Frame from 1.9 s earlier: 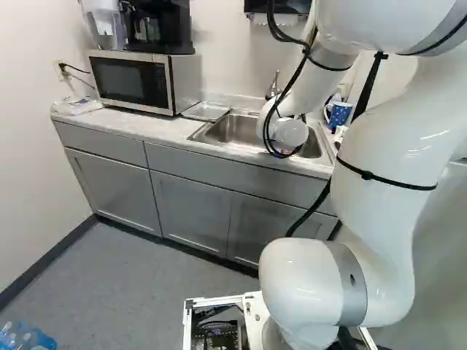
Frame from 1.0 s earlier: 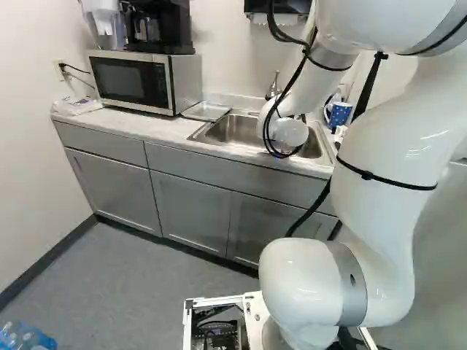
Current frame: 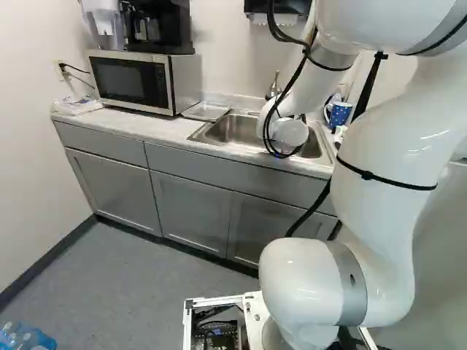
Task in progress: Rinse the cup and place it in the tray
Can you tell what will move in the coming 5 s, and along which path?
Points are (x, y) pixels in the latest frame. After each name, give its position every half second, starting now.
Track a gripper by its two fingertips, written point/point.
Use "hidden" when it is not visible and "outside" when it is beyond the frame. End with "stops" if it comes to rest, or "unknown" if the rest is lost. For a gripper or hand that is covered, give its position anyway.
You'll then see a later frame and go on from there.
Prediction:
robot gripper: (266, 122)/(282, 125) (263, 122)/(279, 125) (261, 122)/(277, 125) (255, 121)/(271, 123) (247, 116)/(263, 118) (242, 111)/(258, 113) (236, 108)/(252, 111) (234, 107)/(250, 111) (236, 104)/(249, 113) (238, 102)/(247, 115) (241, 101)/(244, 117)

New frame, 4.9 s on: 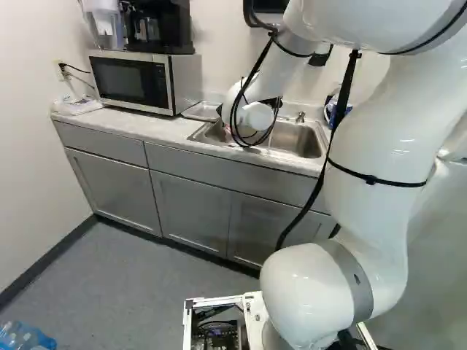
robot gripper: (241, 101)/(244, 117) (243, 101)/(243, 117) (246, 101)/(240, 116) (248, 103)/(237, 115) (249, 104)/(236, 113) (250, 106)/(235, 111) (250, 106)/(235, 111) (249, 105)/(236, 112) (247, 103)/(238, 115) (245, 101)/(240, 116) (243, 101)/(243, 117)

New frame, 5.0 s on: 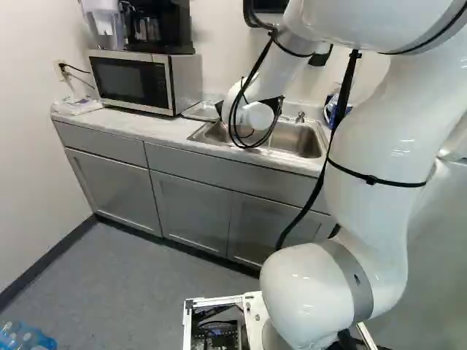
robot gripper: (243, 101)/(242, 117) (240, 101)/(245, 116) (237, 103)/(248, 114) (236, 105)/(249, 113) (235, 107)/(250, 111) (232, 107)/(248, 108) (226, 105)/(242, 106) (220, 102)/(236, 103) (213, 99)/(229, 101) (209, 99)/(224, 101) (207, 100)/(221, 102)

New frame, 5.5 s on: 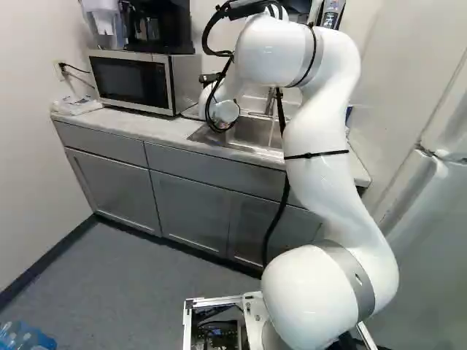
robot gripper: (204, 101)/(219, 103) (203, 100)/(221, 102) (202, 99)/(222, 101) (201, 98)/(224, 100) (201, 92)/(224, 94) (201, 87)/(225, 89) (201, 82)/(225, 84) (202, 77)/(225, 79) (204, 71)/(228, 73) (211, 65)/(235, 67) (220, 60)/(244, 62)

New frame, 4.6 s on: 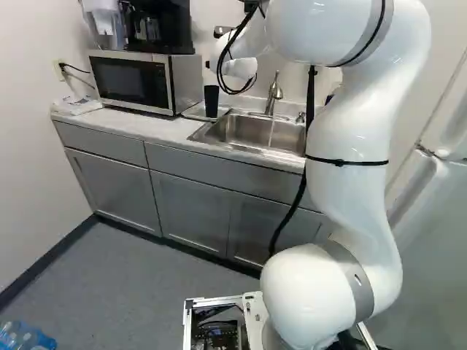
robot gripper: (212, 64)/(236, 66) (222, 59)/(246, 61) (232, 56)/(256, 58) (241, 57)/(265, 59) (248, 60)/(272, 62) (251, 63)/(275, 66) (251, 66)/(275, 70) (251, 68)/(275, 72) (251, 70)/(275, 74) stops

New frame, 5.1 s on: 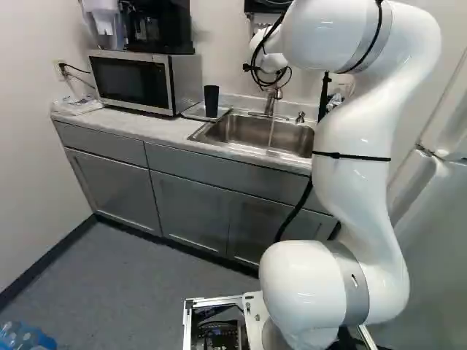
robot gripper: (251, 71)/(277, 77) (251, 74)/(277, 79) (252, 77)/(278, 82) (257, 79)/(283, 84) (262, 82)/(290, 87) (265, 89)/(293, 95) (264, 97)/(294, 102) (265, 96)/(295, 101) (265, 89)/(295, 94) (266, 82)/(295, 87) (262, 69)/(290, 75)

